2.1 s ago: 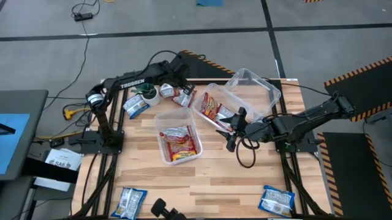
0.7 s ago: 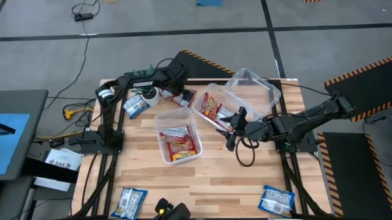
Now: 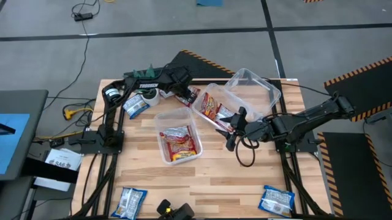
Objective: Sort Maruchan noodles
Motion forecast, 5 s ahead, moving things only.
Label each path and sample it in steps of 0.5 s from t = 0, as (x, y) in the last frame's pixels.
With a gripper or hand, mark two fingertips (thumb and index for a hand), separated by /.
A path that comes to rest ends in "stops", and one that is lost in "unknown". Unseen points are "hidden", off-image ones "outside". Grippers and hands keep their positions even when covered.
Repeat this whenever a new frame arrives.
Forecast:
red noodle packet: (188, 96) (183, 93) (198, 96) (217, 101) (226, 106) (226, 110) (227, 115) stops
robot's left gripper: (184, 99)/(185, 100) (182, 93)/(182, 93) (183, 74)/(183, 74) (213, 94)/(213, 94) (224, 98)/(226, 103) (208, 94)/(211, 104) (173, 114)/(173, 125) (156, 113)/(156, 124) (157, 115)/(157, 126) (165, 114)/(166, 123) (177, 97)/(183, 105)
robot's right gripper: (216, 130)/(220, 120) (216, 130)/(220, 120) (216, 130)/(220, 120) (214, 134)/(218, 123) (215, 140)/(217, 128) (215, 140)/(217, 128) (215, 139)/(218, 127) (212, 134)/(216, 122) stops

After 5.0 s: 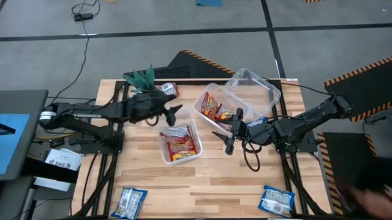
red and white noodle packet: (169, 91) (169, 91) (169, 91) (169, 91) (169, 91) (169, 91) (168, 90) (170, 91) (174, 93) (179, 87) (185, 75)
passer-by's hand: (350, 191)/(342, 185) (336, 130)/(334, 136) (305, 88)/(307, 94) (264, 56)/(268, 61) (221, 26)/(225, 29) outside outside outside outside outside outside
robot's left gripper: (177, 97)/(183, 105) (178, 91)/(184, 98) (176, 79)/(182, 84) (182, 83)/(187, 87) (174, 82)/(179, 86) (170, 86)/(175, 90) (168, 90)/(170, 92) (172, 91)/(172, 91) (176, 89)/(176, 89) (178, 83)/(178, 83) (181, 74)/(181, 74)

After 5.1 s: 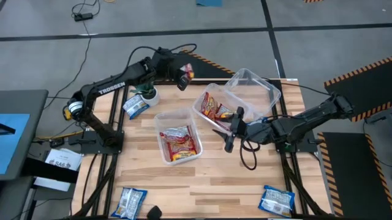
red and white noodle packet: (186, 73) (209, 92) (212, 104) (212, 107) stops
blue noodle packet: (258, 127) (259, 128) (259, 128) (259, 128) (259, 128) (259, 128) (259, 128) (258, 128) (258, 133) (257, 141) (255, 149)
robot's left gripper: (185, 72)/(185, 72) (205, 88)/(205, 88) (211, 100)/(211, 100) (210, 95)/(210, 95) (177, 105)/(177, 105) (160, 123)/(160, 123) stops
robot's right gripper: (213, 131)/(217, 120) (223, 126)/(230, 116) (224, 129)/(231, 118) (224, 126)/(231, 116) (223, 126)/(230, 117) (229, 118)/(231, 113) (255, 140)/(257, 136) (258, 141)/(264, 133) (257, 137)/(265, 131) (251, 137)/(259, 130) (258, 143)/(258, 142)

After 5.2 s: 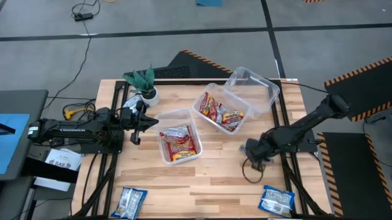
blue noodle packet: (255, 152) (236, 117) (257, 81) (240, 95) stops
blue noodle packet: (276, 201) (276, 201) (276, 201) (276, 201) (276, 201) (277, 201) (275, 201) (254, 183) (228, 157) (230, 156) (230, 172)
robot's right gripper: (258, 155)/(258, 155) (242, 125)/(242, 125) (255, 87)/(257, 86) (243, 87)/(252, 80) (253, 155)/(259, 146) (276, 199)/(283, 188) (277, 206)/(282, 194) (250, 187)/(254, 176) (234, 170)/(239, 160) (233, 167)/(237, 159) (241, 179)/(241, 179)

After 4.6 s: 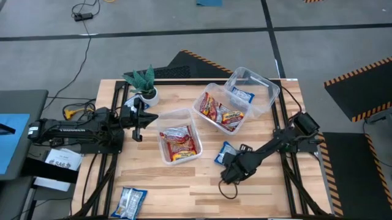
blue noodle packet: (230, 156) (230, 175) (243, 86) (252, 75) (254, 103) stops
blue noodle packet: (135, 106) (135, 106) (135, 106) (135, 106) (135, 106) (135, 106) (135, 106) (135, 106) (135, 107) (134, 111) (133, 114)
robot's left gripper: (158, 116)/(158, 116) (158, 116)/(158, 116) (157, 115)/(157, 115) (157, 115)/(157, 115) (157, 115)/(157, 115) (158, 107)/(158, 108) (141, 99)/(147, 103) (132, 108)/(139, 112) (129, 110)/(135, 114) (131, 111)/(137, 115) (125, 120)/(125, 120)
robot's right gripper: (236, 166)/(238, 161) (239, 178)/(239, 178) (244, 99)/(244, 99) (254, 87)/(255, 86) (249, 89)/(258, 85) (248, 96)/(257, 89) (255, 96)/(265, 90) stops

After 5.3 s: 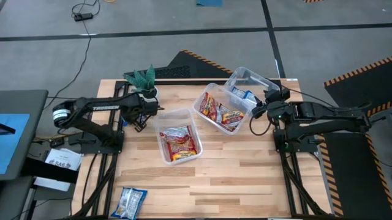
blue noodle packet: (132, 116) (136, 123) (137, 125) (136, 124) (136, 124) (135, 124) (137, 125) (139, 127) stops
robot's left gripper: (125, 119)/(125, 119) (133, 120)/(133, 120) (135, 122)/(138, 125) (132, 118)/(140, 125) (135, 117)/(143, 125) (135, 121)/(141, 127) (139, 125)/(139, 125) (143, 126)/(143, 126) (141, 119)/(141, 119) (137, 118)/(142, 123) (140, 119)/(147, 128)

